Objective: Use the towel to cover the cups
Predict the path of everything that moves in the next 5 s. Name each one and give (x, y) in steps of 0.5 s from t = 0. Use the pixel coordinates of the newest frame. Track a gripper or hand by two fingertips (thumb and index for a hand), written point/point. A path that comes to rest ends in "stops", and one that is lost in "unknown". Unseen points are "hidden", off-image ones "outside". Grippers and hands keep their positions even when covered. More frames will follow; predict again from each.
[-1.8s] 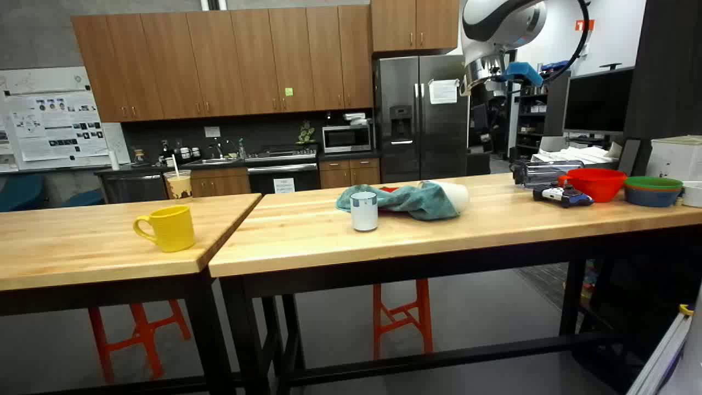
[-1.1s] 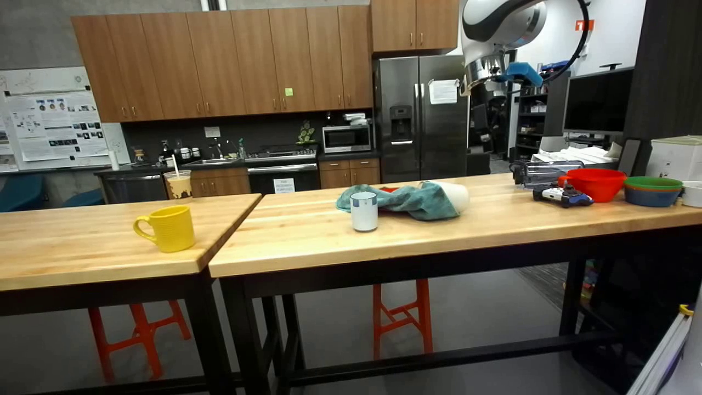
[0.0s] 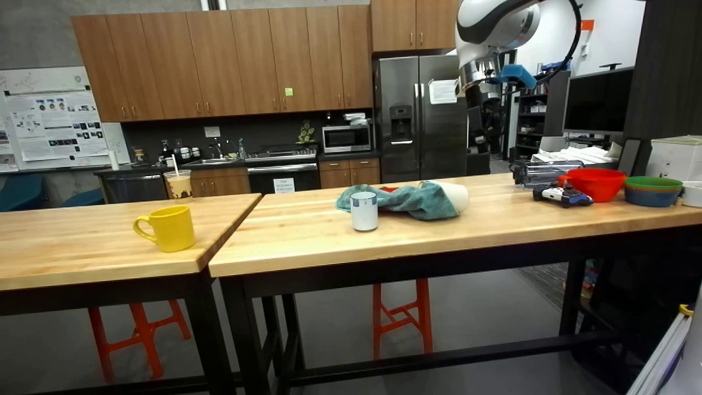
gripper: (494, 152)/(483, 151) (467, 153)/(458, 155) (439, 158)/(435, 161) (421, 159)/(423, 169) (421, 168)/(426, 182) (429, 181)/(437, 199) (428, 183)/(436, 201) (428, 189)/(433, 200) (431, 195)/(431, 195) (437, 192)/(438, 192) (440, 160)/(440, 160)

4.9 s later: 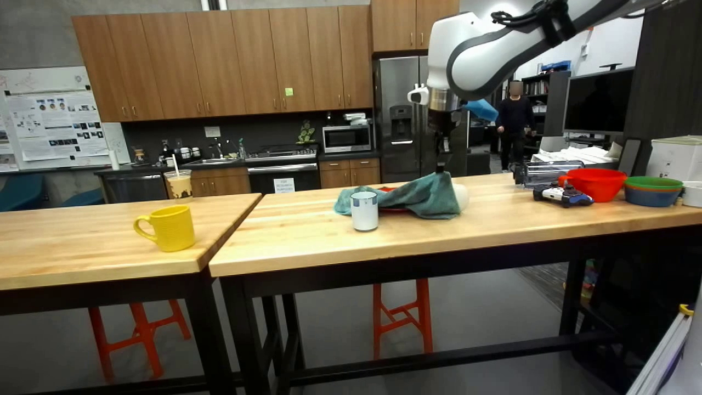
teal towel: (410, 196) (420, 189) (430, 181) (445, 172) (456, 162) (463, 145) (467, 130) (471, 116) (476, 99) (487, 85) (479, 105)
cream plastic cup: (451, 196) hidden hidden (456, 183) stops
clear plastic cup: hidden hidden hidden hidden hidden hidden (454, 100) hidden hidden (506, 72) (496, 97)
hand on the left: (502, 129)/(500, 132) (501, 132)/(499, 134) (500, 134)/(498, 137) (501, 148)/(499, 151) outside outside (370, 153)/(367, 157) outside outside (203, 173)/(202, 178) outside
hand on the right: (525, 131)/(528, 133) (537, 137)/(539, 139) (548, 143)/(550, 145) (545, 144)/(546, 148) (534, 151)/(536, 155) outside (424, 167)/(427, 171) (375, 171)/(377, 176) (292, 179)/(295, 184) (239, 191)/(243, 197) outside
gripper: (439, 169)/(439, 169) (444, 141)/(444, 141) (455, 122)/(455, 122) (464, 108)/(464, 108) (468, 95)/(468, 95) (469, 77)/(469, 77) (467, 52)/(467, 53) (467, 38)/(467, 38) (474, 25)/(474, 25) (491, 16)/(491, 16) (512, 11)/(512, 11)

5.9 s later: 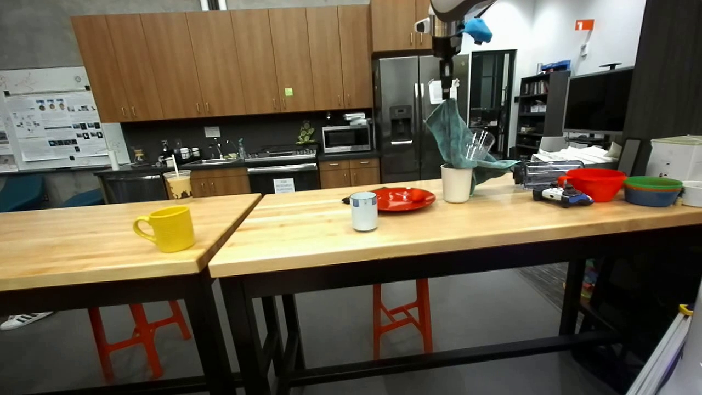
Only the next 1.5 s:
teal towel: (462, 145) (461, 150) (462, 162) (466, 174)
clear plastic cup: (476, 146) (471, 153) (457, 174) (448, 190)
gripper: (446, 97)/(446, 97) (443, 107)/(443, 107) (437, 125)/(437, 125) (437, 140)/(441, 143)

